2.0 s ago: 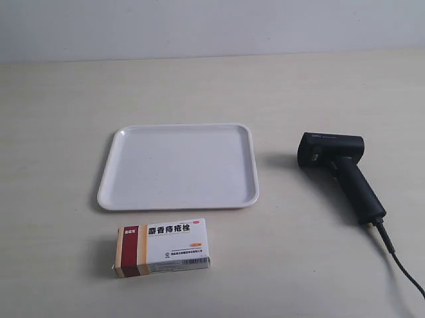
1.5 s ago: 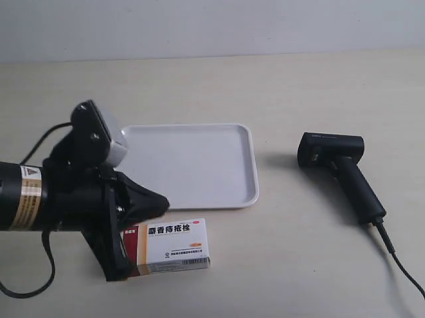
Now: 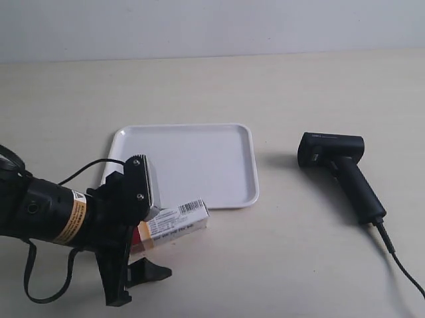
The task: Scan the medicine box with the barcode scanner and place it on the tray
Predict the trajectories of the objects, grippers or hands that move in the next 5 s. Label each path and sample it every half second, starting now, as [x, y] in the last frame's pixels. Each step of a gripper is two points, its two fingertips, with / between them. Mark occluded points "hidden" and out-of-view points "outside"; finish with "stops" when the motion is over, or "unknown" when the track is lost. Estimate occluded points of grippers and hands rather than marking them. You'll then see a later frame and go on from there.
white and red medicine box: [167, 227] [167, 229] [149, 168] [135, 146] [136, 146] [138, 144] [143, 142] [151, 148] [159, 155] stops
black handheld barcode scanner: [342, 172] [342, 172] [342, 172] [342, 172] [341, 171] [337, 159] [346, 136] [336, 146] [326, 156] stops
robot's left gripper: [163, 219]/[169, 273] [168, 233]/[170, 257] [137, 147]/[140, 171] [130, 138]/[133, 160] [130, 138]/[133, 160] [137, 139]/[140, 161] [143, 138]/[146, 160] [156, 143]/[162, 160] [156, 147]/[165, 176] [147, 110]/[171, 158] [119, 41]/[133, 56]
robot's right gripper: outside outside outside [369, 151]/[391, 155] [307, 170]/[355, 166] [316, 158]/[349, 146] [324, 137]/[356, 116] [308, 150]/[339, 138] [306, 155]/[336, 144] [301, 148]/[345, 135] [382, 29]/[396, 27]

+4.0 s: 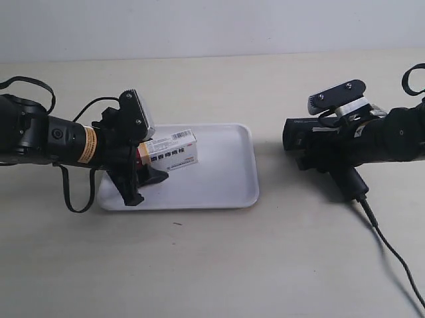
robot's left gripper: [156, 147]/[165, 176] [147, 110]/[171, 158] [119, 41]/[133, 56] [23, 154]/[24, 154] outside outside outside stops
robot's right gripper: [306, 155]/[336, 144] [301, 148]/[345, 135] [382, 29]/[396, 27] outside outside outside outside outside outside outside outside

